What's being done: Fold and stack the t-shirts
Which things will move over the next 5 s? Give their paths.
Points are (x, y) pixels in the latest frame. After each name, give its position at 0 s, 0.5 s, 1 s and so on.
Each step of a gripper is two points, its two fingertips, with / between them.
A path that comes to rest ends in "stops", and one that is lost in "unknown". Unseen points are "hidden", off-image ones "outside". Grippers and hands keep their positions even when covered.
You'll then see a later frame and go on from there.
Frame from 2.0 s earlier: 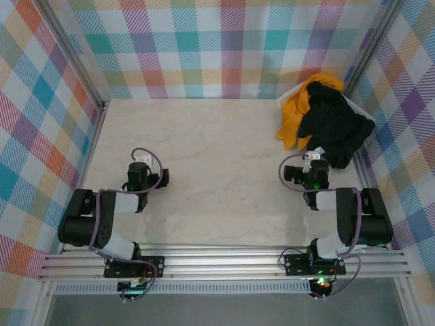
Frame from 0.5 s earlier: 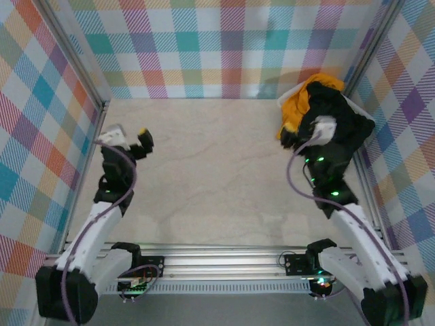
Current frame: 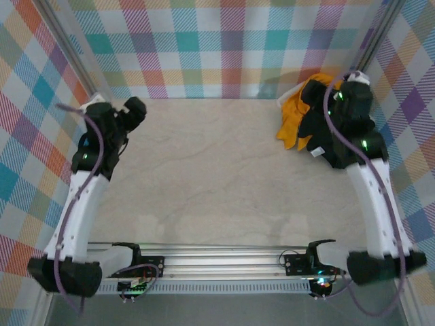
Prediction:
black t-shirt: (334, 126) (334, 126) (334, 126) (334, 126) (332, 126) (326, 122) (321, 119) (320, 123) (321, 128) (323, 126) (325, 119)
orange t-shirt: (303, 109) (303, 109) (303, 109) (303, 109) (302, 110) (296, 113) (292, 115) (292, 118) stops
robot's left gripper: (120, 119)/(138, 103) (187, 133)/(203, 125) (190, 139)/(205, 133) (188, 142)/(203, 135) (188, 141)/(202, 136) (189, 142)/(202, 136) (189, 143)/(202, 136) (190, 143)/(202, 136) (192, 149)/(205, 142) stops
robot's right gripper: (314, 85)/(340, 100) (324, 123)/(342, 136) (315, 118)/(333, 132) (315, 116)/(330, 129) (320, 113)/(321, 113) (326, 55)/(327, 55) (331, 54)/(331, 54) (322, 75)/(334, 86) (321, 118)/(341, 136) (306, 132)/(321, 145) (317, 130)/(317, 131)

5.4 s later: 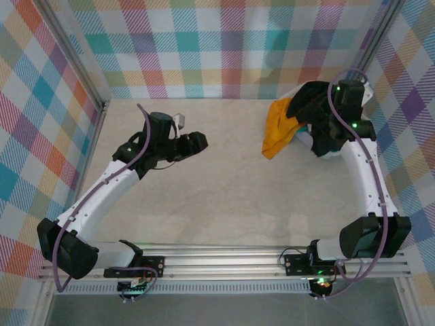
black t-shirt: (326, 113) (342, 72) (235, 87) (191, 167) (189, 167) (188, 165) (190, 150) (213, 138) (242, 145) (249, 158) (243, 165)
robot's left gripper: (194, 149)/(207, 143) (192, 148)/(205, 142) (163, 137)/(179, 129) (157, 165)/(174, 157) (184, 194)/(200, 190) (195, 189)/(195, 189) (183, 145)/(184, 145) (203, 88)/(205, 87) (175, 161)/(188, 153) (226, 149)/(236, 129) (248, 151)/(252, 133)
robot's right gripper: (334, 100)/(335, 101) (355, 38)/(357, 40) (243, 63)/(245, 63) (196, 180)/(212, 180) (229, 180)/(243, 185) (223, 199)/(230, 201) (244, 152)/(244, 152) (278, 87)/(278, 87) (266, 112)/(266, 112) (256, 115)/(256, 115) (257, 127)/(257, 127)

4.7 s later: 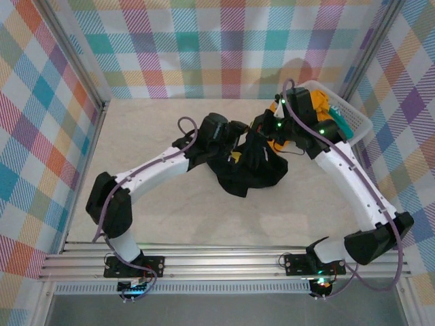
black t-shirt: (247, 162) (238, 166) (212, 170) (186, 174) (186, 173) (189, 170) (193, 168) (205, 154) (197, 146) (194, 150) (191, 154)
robot's left gripper: (240, 153)/(247, 132) (233, 145)/(239, 130) (148, 167)/(154, 159) (152, 198)/(169, 186) (160, 218)/(175, 206) (172, 200)/(177, 196) (163, 177)/(163, 177) (138, 130)/(139, 130) (112, 130)/(112, 129) (123, 135)/(123, 134) (127, 172)/(139, 159)
robot's right gripper: (254, 125)/(254, 125) (255, 129)/(255, 129) (166, 131)/(167, 131) (179, 161)/(194, 162) (229, 186)/(240, 191) (214, 179)/(219, 181) (230, 172)/(230, 172) (251, 123)/(251, 123) (273, 120)/(273, 120) (255, 103)/(264, 106) (258, 138)/(268, 143)

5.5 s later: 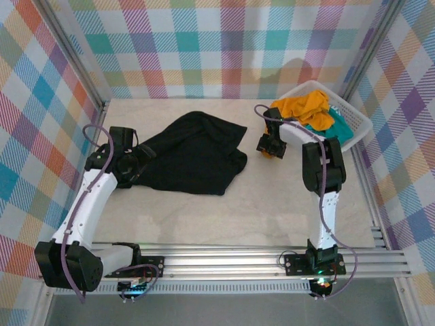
black t-shirt: (188, 158) (188, 158) (188, 158) (188, 158) (188, 157) (189, 155) (196, 147) (198, 147) (206, 169) (207, 175) (207, 175)
orange t-shirt: (293, 120) (300, 116) (308, 112) (311, 111) stops
robot's left gripper: (139, 170)/(150, 157) (142, 166)/(152, 154) (146, 167)/(157, 156) (134, 179)/(144, 166) (123, 196)/(129, 182) (123, 189)/(126, 182) (122, 161)/(122, 161) (123, 148)/(123, 148) (140, 193)/(140, 192) (125, 211)/(138, 196) (132, 227)/(148, 215)
robot's right gripper: (263, 151)/(275, 155) (277, 135)/(277, 135) (353, 96)/(359, 102) (297, 116)/(315, 124) (237, 170)/(250, 172) (240, 162)/(240, 162) (266, 131)/(266, 131) (273, 121)/(273, 121) (285, 148)/(285, 148) (277, 166)/(287, 170) (275, 160)/(288, 165)

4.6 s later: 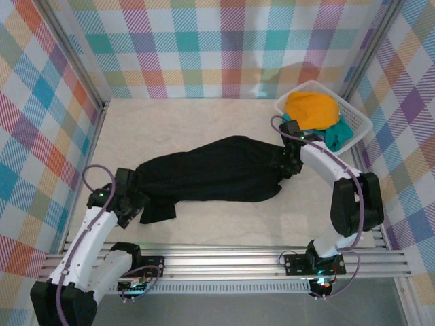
black t-shirt: (207, 175) (207, 175) (207, 175) (207, 175) (209, 175) (215, 175) (221, 175) (224, 172) (221, 164) (199, 125) (187, 96)
robot's left gripper: (127, 218)/(140, 203) (134, 227)/(148, 216) (135, 195)/(135, 195) (134, 195)/(134, 194) (139, 201)/(141, 199) (146, 215)/(159, 207) (155, 223)/(171, 217) (168, 222)/(179, 221) (159, 163)/(159, 163) (106, 90)/(106, 90) (102, 62)/(102, 62)
robot's right gripper: (277, 164)/(288, 168) (276, 163)/(289, 168) (280, 196)/(288, 201) (271, 191)/(279, 197) (271, 185)/(271, 185) (302, 173)/(302, 173) (299, 173)/(299, 173) (295, 174)/(295, 174) (287, 150)/(287, 150) (301, 89)/(301, 89) (275, 61)/(275, 61)

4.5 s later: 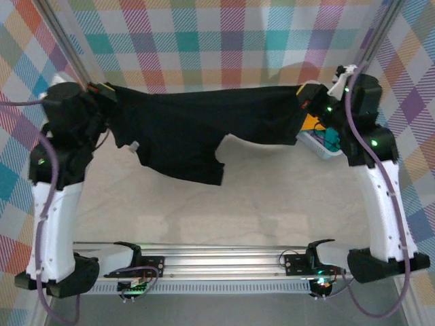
black t-shirt: (199, 125) (187, 96) (174, 67) (188, 104) (190, 151) (191, 156) (194, 156) (198, 156) (198, 156) (198, 156) (203, 153)
robot's left gripper: (105, 89)/(105, 89) (103, 63)/(103, 62) (78, 29)/(78, 29) (121, 149)/(122, 148) (135, 186)/(145, 168) (143, 184)/(152, 171) (167, 189)/(178, 179) (157, 186)/(171, 174) (132, 208)/(141, 195) (139, 232)/(146, 217) (144, 232)/(152, 218)
robot's right gripper: (302, 89)/(302, 89) (274, 61)/(274, 61) (270, 31)/(270, 31) (280, 118)/(280, 118) (274, 171)/(284, 180) (247, 179)/(253, 182) (262, 172)/(267, 177) (268, 154)/(275, 159) (243, 175)/(250, 179) (253, 161)/(258, 166) (258, 155)/(265, 161)

